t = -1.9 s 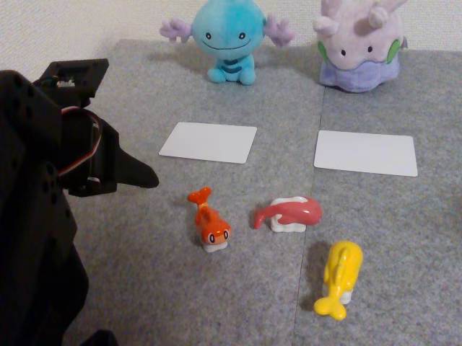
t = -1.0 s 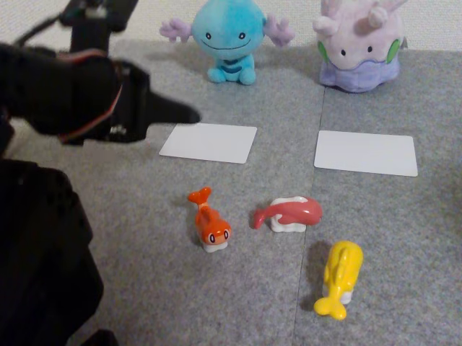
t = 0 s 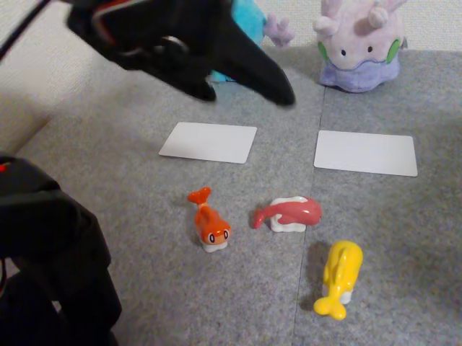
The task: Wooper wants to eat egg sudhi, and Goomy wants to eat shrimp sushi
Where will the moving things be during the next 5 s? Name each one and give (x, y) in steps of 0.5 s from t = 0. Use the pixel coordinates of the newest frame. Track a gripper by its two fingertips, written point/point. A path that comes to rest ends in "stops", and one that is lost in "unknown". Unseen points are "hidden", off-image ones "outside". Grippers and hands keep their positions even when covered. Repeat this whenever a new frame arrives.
yellow fish sushi toy: (341, 278) (341, 278) (341, 278) (341, 278) (322, 275) (300, 218) (239, 135) (216, 107) (202, 98) (200, 115) (199, 132)
gripper: (217, 103)/(267, 104) (265, 200)/(325, 201) (291, 266)/(350, 272) (305, 283)/(355, 290) (309, 281)/(314, 282) (296, 232)/(301, 233) (213, 134)/(217, 134) (188, 79)/(192, 78) (208, 127)/(211, 127) (203, 147)/(206, 147) (192, 146)/(225, 146)

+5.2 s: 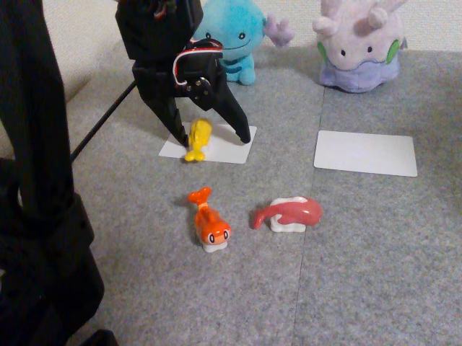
orange fish sushi toy: (210, 221) (210, 221) (210, 221) (210, 221) (210, 221) (210, 221) (204, 225) (199, 227) (204, 187) (213, 122) (243, 76)
gripper: (191, 145)/(233, 145) (166, 82)/(216, 74) (144, 62)/(202, 36) (148, 199)/(205, 176) (179, 227)/(231, 200) (182, 259)/(232, 239) (191, 260)/(208, 254) (191, 259)/(195, 257) (211, 212)/(216, 211) (211, 153)/(215, 152) (236, 97)/(241, 96)

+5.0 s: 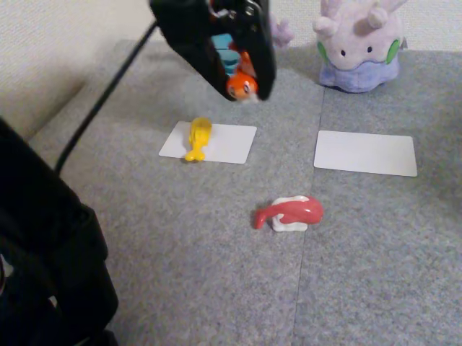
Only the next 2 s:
orange fish sushi toy: (243, 76) (310, 97) (344, 110) (357, 123) (366, 135)
gripper: (236, 97)/(241, 96) (301, 114)/(305, 114) (340, 121)/(344, 121) (352, 141)/(356, 141) (354, 143)/(358, 143)

